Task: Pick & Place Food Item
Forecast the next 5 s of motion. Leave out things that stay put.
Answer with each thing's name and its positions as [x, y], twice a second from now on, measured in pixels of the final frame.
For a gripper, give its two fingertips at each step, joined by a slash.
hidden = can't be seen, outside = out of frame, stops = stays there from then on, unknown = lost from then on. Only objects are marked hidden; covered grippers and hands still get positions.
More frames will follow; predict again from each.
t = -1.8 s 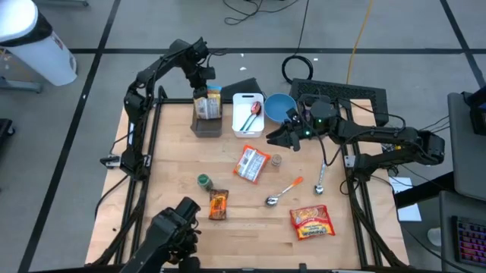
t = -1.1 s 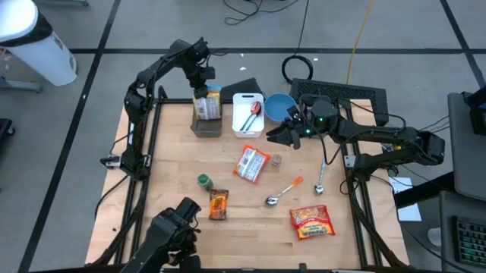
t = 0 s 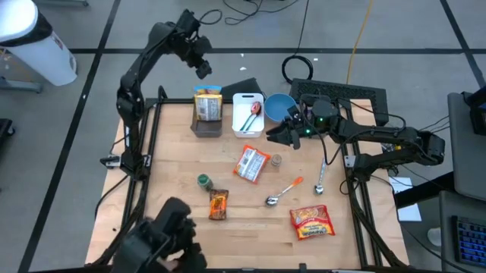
robot's left gripper: [208, 68]/[212, 73] [212, 76]/[213, 82] [209, 116]/[210, 122] [201, 143]/[201, 149] [208, 158]/[206, 163] [222, 158]/[219, 163] [224, 167]/[222, 172] [224, 166]/[222, 171] [225, 159]/[223, 164] [225, 149]/[224, 153] [224, 141]/[224, 145]
robot's right gripper: [267, 138]/[266, 133] [266, 130]/[266, 126] [265, 130]/[266, 126] [259, 136]/[262, 132] [243, 153]/[244, 150] [243, 164]/[242, 160] [233, 177]/[235, 168] [260, 159]/[266, 150] [278, 162]/[284, 155] [283, 165]/[290, 160] [279, 168]/[284, 161]

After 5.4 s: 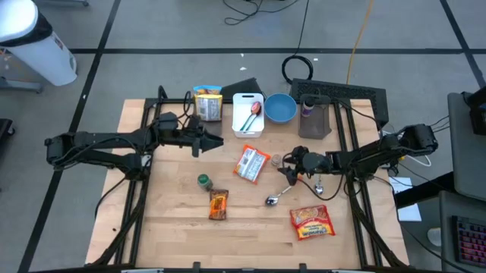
small glass spice jar: [276, 160] [276, 160] [276, 160] [276, 160] [276, 160] [276, 160] [276, 160] [276, 160] [276, 160] [276, 156] [278, 147]
robot's right gripper: [278, 169]/[283, 161] [278, 169]/[284, 158] [275, 165]/[279, 154] [270, 167]/[275, 158] [272, 169]/[275, 160] [273, 166]/[275, 155] [276, 167]/[278, 157] [276, 166]/[277, 158] [276, 165]/[277, 158] [276, 164]/[277, 157] [275, 157]/[276, 150]

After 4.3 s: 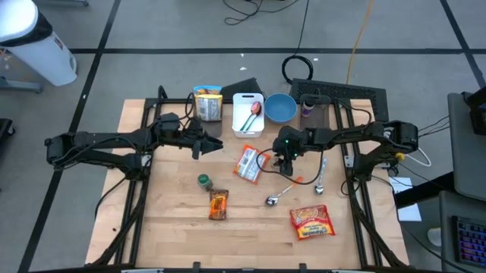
small glass spice jar: [276, 159] [278, 150] [279, 141] [297, 122] [308, 113] [309, 117] [306, 121] [305, 122] [309, 118] [312, 114] [313, 113]
robot's right gripper: [276, 165]/[277, 158] [276, 161]/[277, 154] [277, 144]/[279, 137] [293, 121]/[297, 114] [311, 113]/[317, 107] [308, 118]/[315, 114] [306, 119]/[313, 115] [305, 119]/[311, 117] [312, 117]/[319, 115] [319, 110]/[326, 109] [316, 109]/[323, 109]

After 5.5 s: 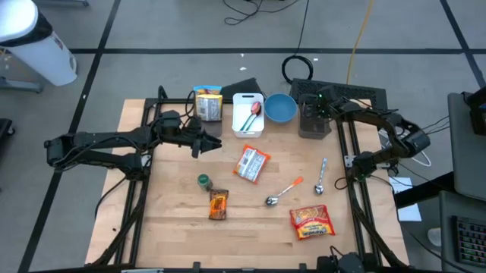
robot's left gripper: [222, 142]/[222, 146] [222, 142]/[222, 146] [222, 142]/[222, 146] [222, 142]/[222, 146] [222, 142]/[222, 146] [222, 141]/[223, 145] [224, 131]/[223, 136] [225, 140]/[223, 144] [226, 141]/[225, 146] [226, 143]/[226, 145] [220, 148]/[217, 151]
robot's right gripper: [315, 110]/[322, 110] [315, 110]/[322, 110] [313, 111]/[322, 111] [310, 110]/[321, 110] [312, 106]/[322, 106] [311, 106]/[322, 107] [298, 105]/[298, 106] [271, 128]/[272, 122] [247, 149]/[248, 145] [245, 167]/[244, 163] [248, 192]/[246, 179]

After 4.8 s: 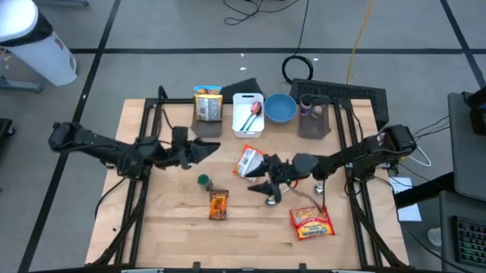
robot's left gripper: [222, 145]/[219, 148] [221, 154]/[218, 157] [203, 170]/[206, 176] [192, 183]/[196, 188] [222, 191]/[225, 197] [242, 201]/[244, 207] [249, 190]/[251, 196] [247, 184]/[247, 189] [229, 171]/[228, 176] stops
robot's right gripper: [248, 187]/[245, 177] [252, 189]/[249, 175] [251, 177]/[250, 165] [252, 174]/[252, 162] [257, 174]/[259, 162] [279, 174]/[279, 162] [290, 202]/[285, 189] [287, 203]/[281, 191] [285, 197]/[280, 186] [286, 196]/[282, 187] [285, 194]/[283, 188]

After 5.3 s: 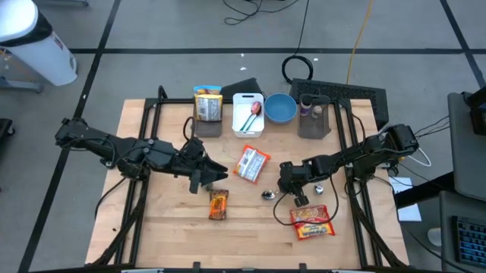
orange-handled spoon: [282, 190] [281, 187] [281, 156] [274, 138] [258, 136] [255, 134] [253, 131] [252, 131] [252, 131] [251, 134] [251, 137]
robot's left gripper: [229, 170]/[229, 176] [229, 168]/[230, 174] [230, 161]/[231, 167] [238, 137]/[242, 141] [247, 133]/[252, 135] [245, 133]/[250, 135] [244, 141]/[249, 144] [239, 134]/[244, 139] [231, 122]/[236, 128] [235, 119]/[240, 126] [236, 120]/[239, 125]
robot's right gripper: [284, 191]/[284, 191] [283, 188]/[283, 188] [280, 163]/[280, 163] [276, 136]/[276, 136] [260, 140]/[260, 140] [259, 139]/[259, 139] [259, 132]/[259, 132] [256, 135]/[256, 135] [254, 134]/[254, 134] [253, 137]/[253, 137] [253, 139]/[253, 139]

